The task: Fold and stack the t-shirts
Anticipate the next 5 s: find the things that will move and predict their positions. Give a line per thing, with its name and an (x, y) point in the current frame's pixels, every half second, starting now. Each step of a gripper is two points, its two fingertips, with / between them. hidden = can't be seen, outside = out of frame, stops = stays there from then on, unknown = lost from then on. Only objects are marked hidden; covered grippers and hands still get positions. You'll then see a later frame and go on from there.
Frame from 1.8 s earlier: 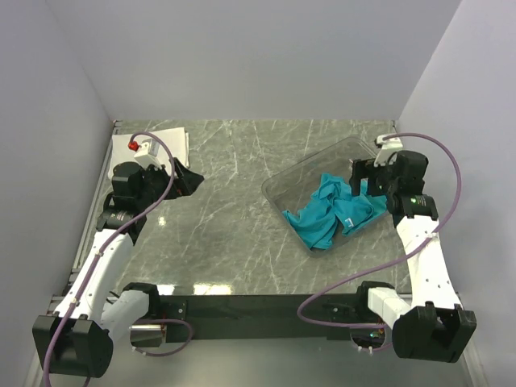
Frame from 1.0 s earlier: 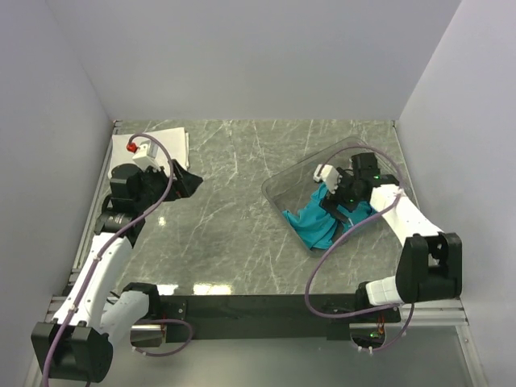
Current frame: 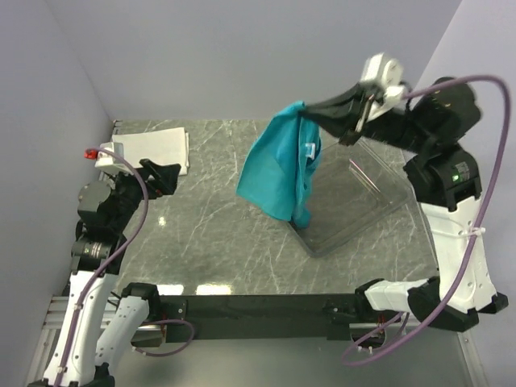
teal t-shirt: (281, 165) (277, 180) (261, 221) (254, 249) stops
clear plastic bin: (334, 195) (334, 195) (334, 195) (334, 195) (340, 189) (352, 177) (363, 166) (370, 157) (374, 149) (370, 152) (368, 154)
robot's left gripper: (152, 167)/(178, 164) (138, 170)/(166, 164) (137, 171)/(165, 166) (149, 172)/(176, 170) (157, 173)/(183, 172) (162, 173)/(187, 174) stops
robot's right gripper: (298, 108)/(298, 108) (319, 42)/(319, 42) (246, 132)/(246, 132) (249, 218)/(252, 192) (337, 238)/(332, 213) (344, 251)/(338, 235) (340, 200)/(340, 198) (326, 170)/(328, 168) (322, 160)/(324, 159) (321, 154)/(329, 151) (321, 148)/(332, 144)

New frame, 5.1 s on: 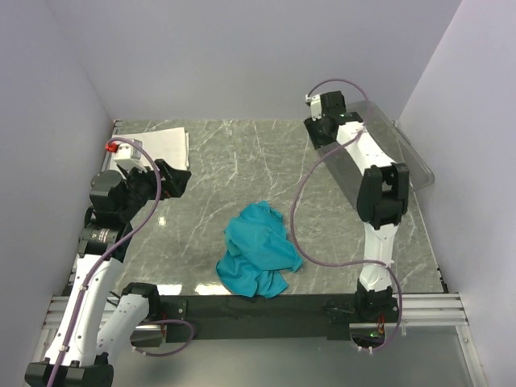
teal t-shirt: (256, 251) (256, 251) (256, 251) (259, 246) (263, 232) (269, 215) (269, 213) (271, 213) (271, 214) (271, 214) (267, 206)
robot's left gripper: (164, 172)/(189, 172) (179, 183)/(201, 184) (206, 219)/(225, 217) (220, 236)/(241, 235) (224, 208)/(237, 209) (217, 206)/(238, 210) (240, 211)/(255, 219) (247, 265)/(261, 273) (247, 271)/(258, 277) (253, 275)/(258, 278) (229, 216)/(229, 216)
robot's right gripper: (315, 145)/(327, 140) (279, 228)/(279, 213) (285, 246)/(288, 238) (281, 220)/(281, 220) (276, 151)/(276, 151) (279, 116)/(279, 116) (283, 117)/(283, 117) (286, 114)/(286, 114) (287, 118)/(287, 118) (287, 119)/(287, 119) (287, 111)/(287, 111)

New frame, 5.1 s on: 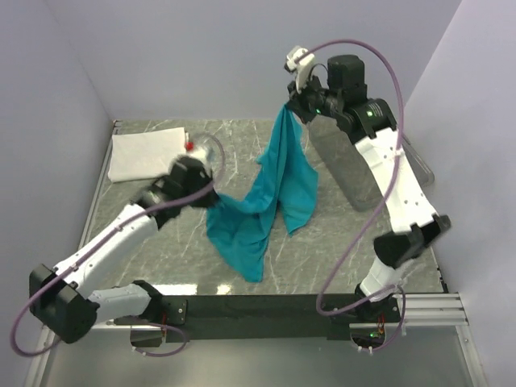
teal t-shirt: (267, 205) (258, 82) (261, 182) (253, 217) (249, 229) stops
robot's left gripper: (217, 197)/(217, 197) (153, 72)/(153, 72) (193, 219)/(193, 219) (177, 253)/(177, 253) (153, 258)/(175, 245) (177, 195)/(194, 184) (183, 170)/(195, 164) (185, 177)/(195, 172) (184, 177)/(196, 172) (187, 176)/(190, 175) (189, 181)/(189, 181)
robot's right gripper: (286, 104)/(286, 104) (339, 31)/(339, 31) (314, 225)/(314, 225) (326, 253)/(326, 253) (338, 270)/(338, 247) (300, 201)/(313, 192) (294, 188)/(307, 183) (293, 186)/(305, 181) (293, 186)/(306, 182) (298, 182)/(311, 178) (309, 182)/(323, 179)

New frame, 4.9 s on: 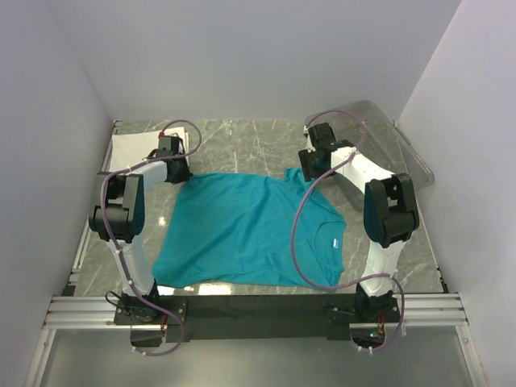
teal t-shirt: (248, 232) (248, 233) (247, 234) (246, 236) (244, 223) (240, 167) (234, 101) (234, 125) (240, 170) (238, 222) (236, 227)
robot's left gripper: (189, 179)/(189, 179) (188, 186)/(188, 186) (184, 195)/(184, 195) (175, 201)/(175, 201) (170, 187)/(170, 187) (151, 137)/(151, 137) (105, 64)/(105, 64) (48, 50)/(48, 50) (106, 110)/(106, 110) (160, 183)/(160, 183) (162, 165)/(162, 165)
robot's right gripper: (308, 181)/(322, 177) (307, 185)/(320, 182) (308, 178)/(310, 178) (295, 179)/(295, 179) (294, 157)/(294, 157) (311, 91)/(311, 91) (345, 38)/(345, 38) (410, 5)/(410, 5) (341, 63)/(341, 63) (288, 156)/(288, 156) (287, 141)/(287, 141)

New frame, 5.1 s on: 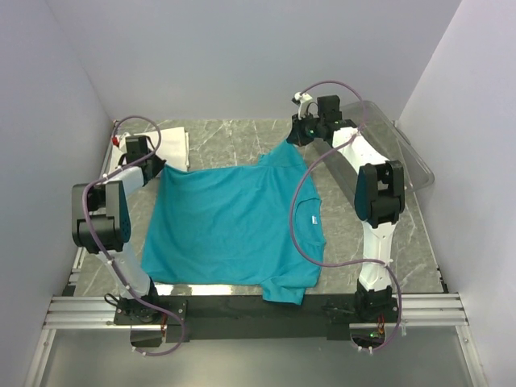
teal t-shirt: (236, 226) (235, 221) (235, 221) (234, 223) (234, 226) (233, 230) (232, 233) (232, 236) stops
robot's left gripper: (162, 164)/(162, 164) (154, 165)/(154, 165) (155, 165)/(155, 165) (152, 167)/(152, 167) (152, 168)/(152, 168) (151, 172)/(151, 172) (149, 174)/(149, 174) (150, 186)/(150, 186) (150, 191)/(150, 191) (138, 203)/(150, 187) (137, 200)/(151, 184)
robot's right gripper: (287, 141)/(287, 141) (294, 138)/(294, 138) (294, 143)/(294, 143) (295, 152)/(295, 152) (295, 165)/(295, 165) (295, 176)/(295, 176) (296, 182)/(296, 182) (298, 187)/(298, 187) (299, 195)/(299, 195) (307, 217)/(311, 207) (287, 207)/(291, 199)

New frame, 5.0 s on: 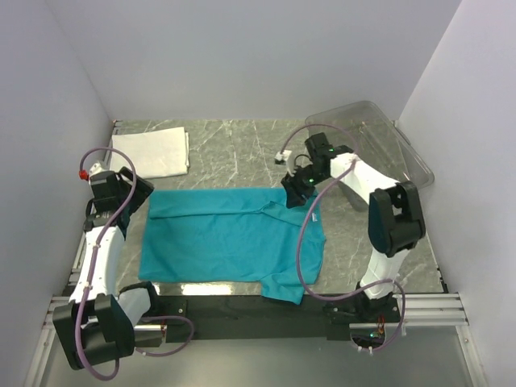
robot's right gripper: (287, 207)/(291, 199) (269, 208)/(273, 199) (271, 209)/(271, 209) (263, 241)/(268, 229) (293, 224)/(303, 211) (295, 219)/(300, 210) (293, 242)/(298, 231) (293, 238)/(295, 234) (293, 244)/(293, 244) (290, 246)/(290, 246) (291, 239)/(297, 217)

